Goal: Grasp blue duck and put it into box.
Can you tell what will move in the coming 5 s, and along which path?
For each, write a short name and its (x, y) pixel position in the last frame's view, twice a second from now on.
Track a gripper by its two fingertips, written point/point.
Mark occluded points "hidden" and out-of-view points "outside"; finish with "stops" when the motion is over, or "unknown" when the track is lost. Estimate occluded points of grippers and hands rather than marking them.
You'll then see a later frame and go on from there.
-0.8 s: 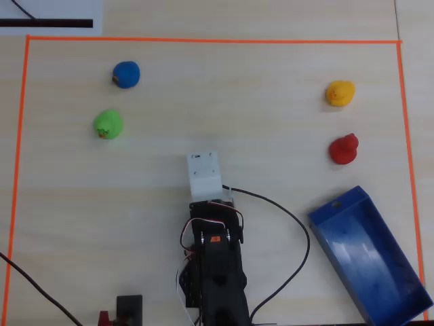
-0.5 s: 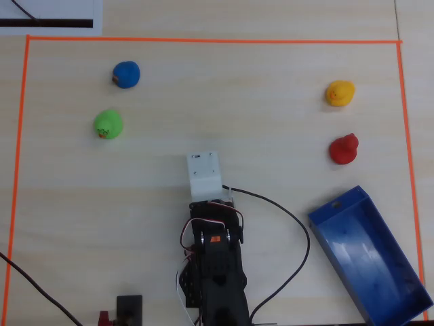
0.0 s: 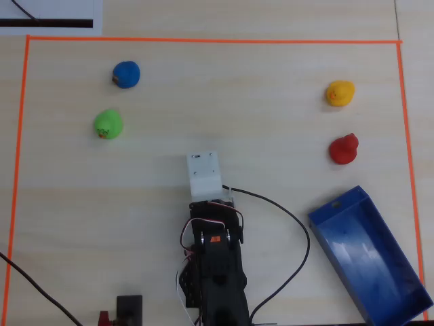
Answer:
gripper: (210, 204)/(210, 204) (210, 204)/(210, 204) (210, 204)/(210, 204) (210, 204)/(210, 204) (211, 204)/(211, 204) (184, 137)/(182, 137) (153, 87)/(121, 96) (138, 65)/(102, 73) (141, 68)/(107, 75) (141, 68)/(114, 74) (151, 62)/(144, 63)

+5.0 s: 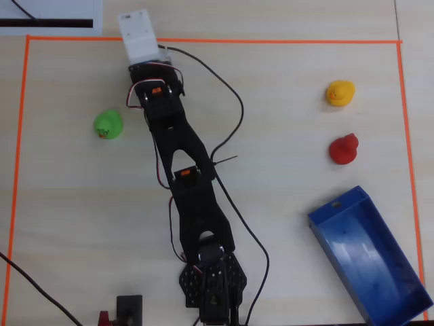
gripper: (151, 62)/(144, 63) (287, 94)/(280, 92) (387, 250)/(384, 244) (391, 276)/(388, 270) (386, 292)/(377, 275) (386, 289)/(373, 264) (367, 176)/(365, 175) (220, 173)/(220, 173) (213, 196)/(213, 196) (212, 202)/(212, 202) (212, 203)/(212, 203)

